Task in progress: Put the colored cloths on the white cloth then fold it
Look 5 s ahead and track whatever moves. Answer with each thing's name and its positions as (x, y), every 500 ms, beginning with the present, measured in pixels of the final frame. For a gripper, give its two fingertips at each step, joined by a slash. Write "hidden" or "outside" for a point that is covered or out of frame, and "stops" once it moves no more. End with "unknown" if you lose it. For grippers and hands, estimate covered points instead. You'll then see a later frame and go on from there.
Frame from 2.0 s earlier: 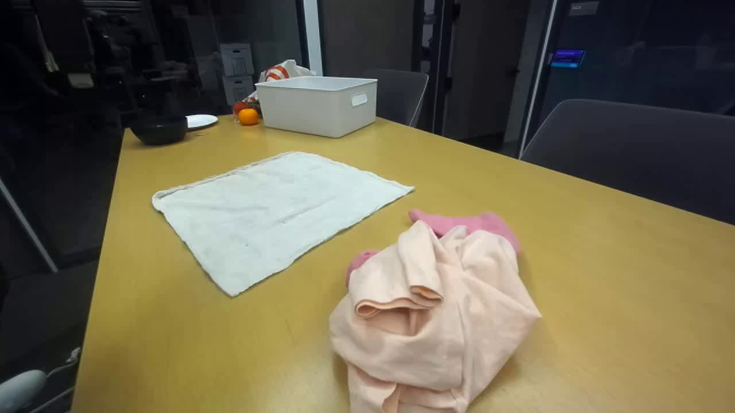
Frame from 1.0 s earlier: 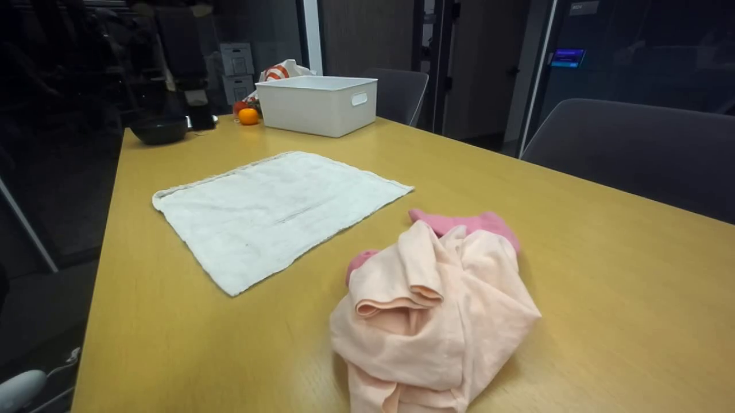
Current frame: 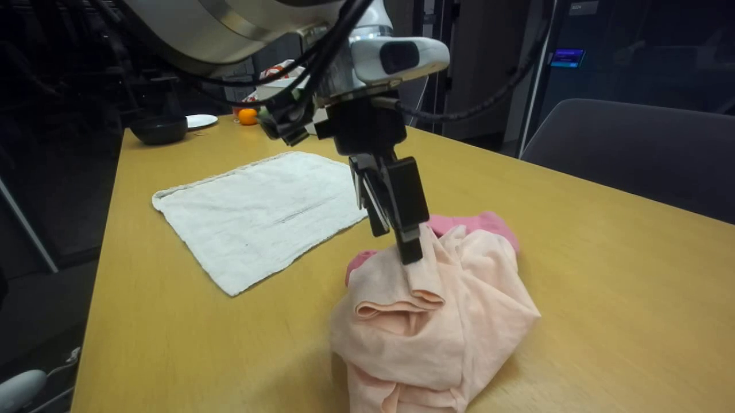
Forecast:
peach cloth: (431, 324) (429, 324) (428, 317) (424, 261) (404, 122) (334, 45) (287, 81) (272, 132) (275, 163) (279, 185) (280, 186)
gripper: (412, 259)/(382, 236) (409, 289)/(394, 270) (397, 282)/(394, 276) (415, 213)/(412, 208) (382, 22)/(379, 24) outside (268, 11)/(264, 13) (256, 88)/(253, 89) (259, 126)/(255, 126) (268, 168)/(264, 166) (264, 180)/(259, 176)

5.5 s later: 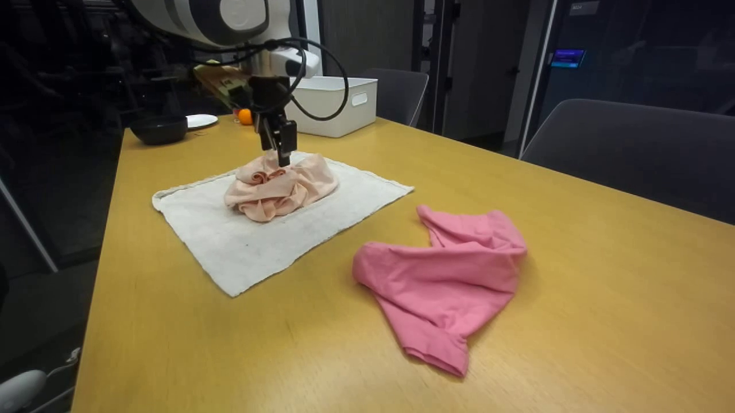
pink cloth: (446, 282) (446, 282) (446, 282) (445, 281) (440, 277) (440, 268) (444, 215) (411, 126) (337, 67) (269, 52) (222, 95)
gripper: (283, 165)/(267, 151) (344, 144)/(325, 125) (412, 183)/(398, 164) (416, 257)/(416, 232) (389, 297)/(399, 270) (384, 289)/(389, 280) (413, 229)/(413, 228) (412, 43)/(412, 43) outside outside (183, 48)/(182, 47)

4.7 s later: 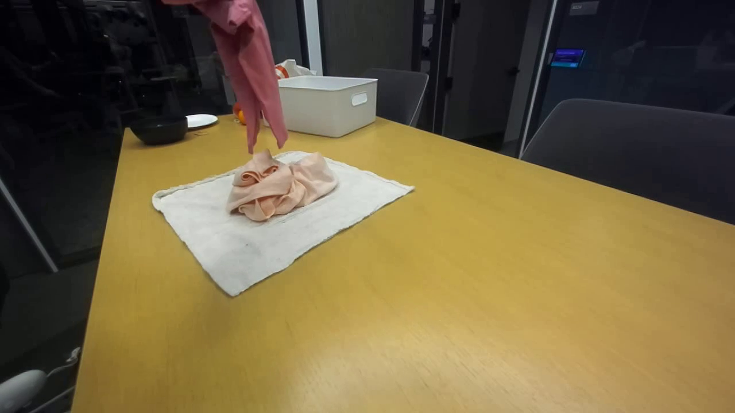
pink cloth: (247, 57) (209, 113) (243, 132) (277, 127) (286, 139) (284, 151) (281, 160) stops
gripper: outside (182, 76)/(182, 76) (247, 107)/(247, 107) (294, 92)/(294, 92) (299, 123)/(299, 123) (271, 145)/(271, 145) (275, 164)/(274, 164) (271, 188)/(271, 188) (274, 174)/(268, 171) (259, 112)/(247, 106) (260, 111)/(249, 107)

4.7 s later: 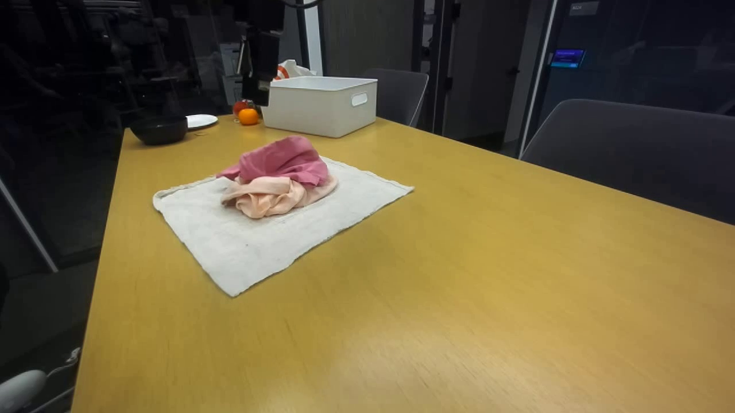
peach cloth: (280, 189) (280, 189) (280, 189) (280, 189) (280, 189) (280, 189) (281, 189) (283, 191) (288, 204) (295, 217) (304, 213)
pink cloth: (281, 164) (281, 164) (281, 164) (281, 164) (281, 164) (281, 164) (282, 165) (283, 168) (284, 179) (284, 190) (283, 193)
white cloth: (273, 212) (273, 212) (273, 212) (273, 212) (273, 212) (273, 212) (276, 214) (278, 218) (282, 230) (285, 237) (290, 220)
gripper: (262, 105)/(250, 100) (253, 107)/(244, 103) (256, 132)/(244, 126) (275, 192)/(249, 176) (285, 249)/(247, 229) (292, 269)/(249, 253) (292, 269)/(270, 261) (289, 268)/(283, 266) (314, 289)/(309, 287) (333, 270)/(328, 268) (356, 172)/(352, 173)

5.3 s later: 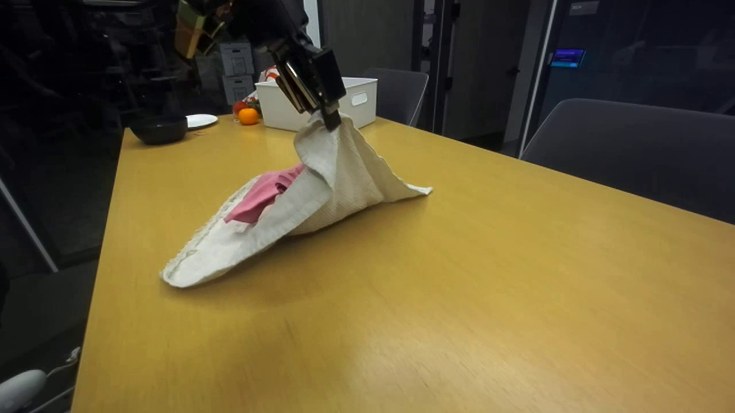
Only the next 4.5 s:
peach cloth: (309, 204) (310, 187) (300, 181) (283, 182) (296, 186) (310, 196) (322, 209) (330, 215) stops
pink cloth: (281, 195) (286, 187) (282, 173) (274, 174) (288, 178) (302, 187) (316, 199) (324, 204) stops
white cloth: (301, 198) (293, 182) (279, 186) (266, 188) (278, 191) (295, 200) (312, 212) (318, 216) stops
gripper: (339, 130)/(335, 131) (294, 99)/(290, 99) (258, 135)/(253, 134) (255, 169)/(251, 168) (283, 186)/(277, 185) (297, 195)/(273, 188) (313, 203)/(282, 192) (317, 163)/(285, 152) (316, 104)/(285, 96) (312, 99)/(284, 93)

